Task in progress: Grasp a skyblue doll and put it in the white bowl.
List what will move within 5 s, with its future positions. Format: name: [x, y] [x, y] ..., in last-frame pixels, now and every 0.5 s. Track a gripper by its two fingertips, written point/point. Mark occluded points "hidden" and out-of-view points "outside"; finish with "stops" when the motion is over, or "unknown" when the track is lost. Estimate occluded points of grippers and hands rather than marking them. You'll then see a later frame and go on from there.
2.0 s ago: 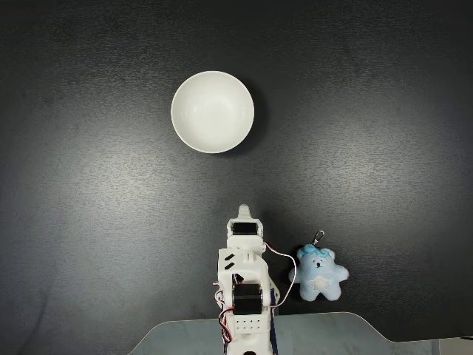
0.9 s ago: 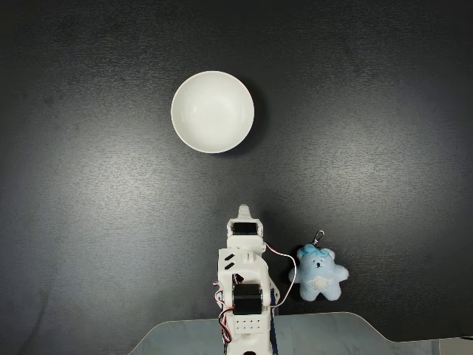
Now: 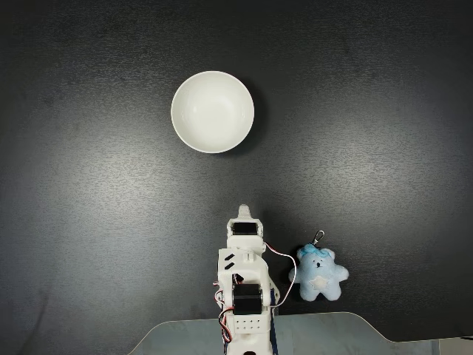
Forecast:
white robot gripper: [244, 205]/[244, 208] [243, 203]/[244, 206] [205, 177]/[206, 182] [278, 236]/[281, 241] [350, 294]/[356, 301] [399, 331]/[404, 338] [355, 290]/[354, 295] [342, 285]/[341, 291] [335, 279]/[335, 285] [328, 271]/[329, 278] [324, 261]/[324, 273]

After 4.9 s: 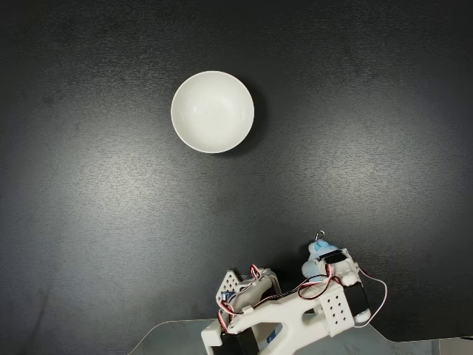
sky-blue plush bear doll: [324, 268] [321, 269] [319, 270] [318, 271] [318, 271] [317, 271] [316, 271] [316, 271] [316, 271] [305, 274] [300, 275]
white robot gripper: [322, 265]/[324, 272] [331, 247]/[327, 276] [340, 230]/[331, 279] [348, 219]/[334, 281] [352, 218]/[334, 281] [344, 220]/[333, 280] [328, 223]/[330, 280] [328, 223]/[330, 280] [327, 223]/[330, 280] [310, 227]/[319, 280] [302, 228]/[316, 280]

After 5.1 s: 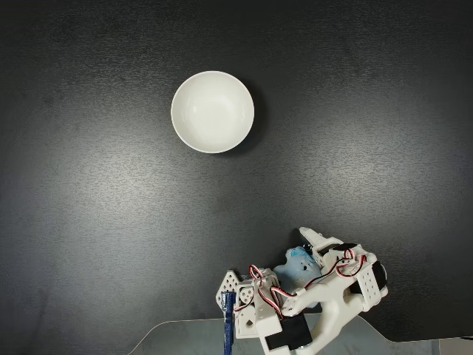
sky-blue plush bear doll: [299, 275] [300, 275] [334, 262] [377, 246] [394, 243] [340, 187] [286, 169] [277, 166] stops
white robot gripper: [301, 229]/[315, 280] [304, 247]/[315, 280] [338, 247]/[346, 269] [380, 243]/[386, 256] [396, 247]/[400, 254] [331, 195]/[336, 199] [246, 181]/[251, 184] [269, 191]/[273, 194] [289, 194]/[295, 200] [267, 165]/[287, 190] [251, 148]/[279, 182]

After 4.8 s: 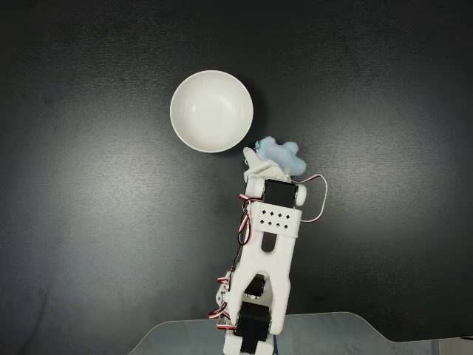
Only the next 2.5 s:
sky-blue plush bear doll: [277, 165] [277, 165] [277, 165] [276, 162] [268, 162] [259, 165]
white robot gripper: [246, 149]/[276, 183] [258, 147]/[284, 179] [266, 144]/[290, 177] [274, 136]/[290, 175] [279, 144]/[287, 172] [279, 160]/[285, 172]

